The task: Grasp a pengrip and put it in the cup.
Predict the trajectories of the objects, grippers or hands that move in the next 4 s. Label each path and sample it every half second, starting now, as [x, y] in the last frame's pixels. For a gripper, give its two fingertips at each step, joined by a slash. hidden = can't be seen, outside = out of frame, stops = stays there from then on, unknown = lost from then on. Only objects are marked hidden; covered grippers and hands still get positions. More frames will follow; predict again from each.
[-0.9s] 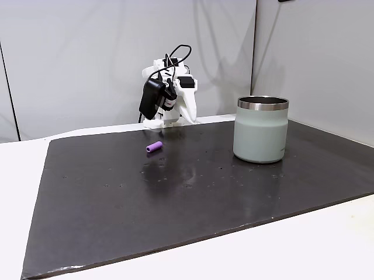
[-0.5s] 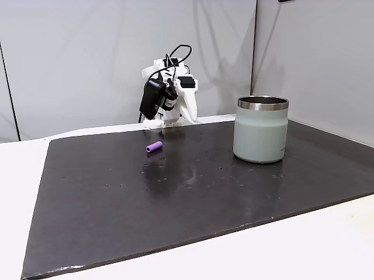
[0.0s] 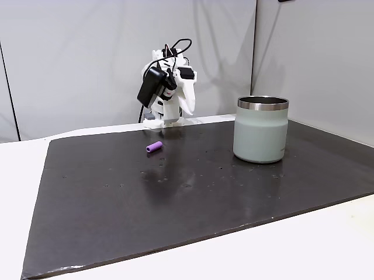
purple pen grip: [154, 147] [154, 147] [154, 147] [154, 147] [153, 145] [167, 112] [214, 77] [245, 75] [255, 81]
white robot gripper: [191, 114]/[193, 113] [168, 117]/[170, 116] [156, 128]/[159, 127] [150, 137]/[159, 137] [150, 143]/[157, 143] [165, 112]/[171, 111] [212, 76]/[219, 75] [243, 75]/[250, 74] [253, 79]/[264, 77]

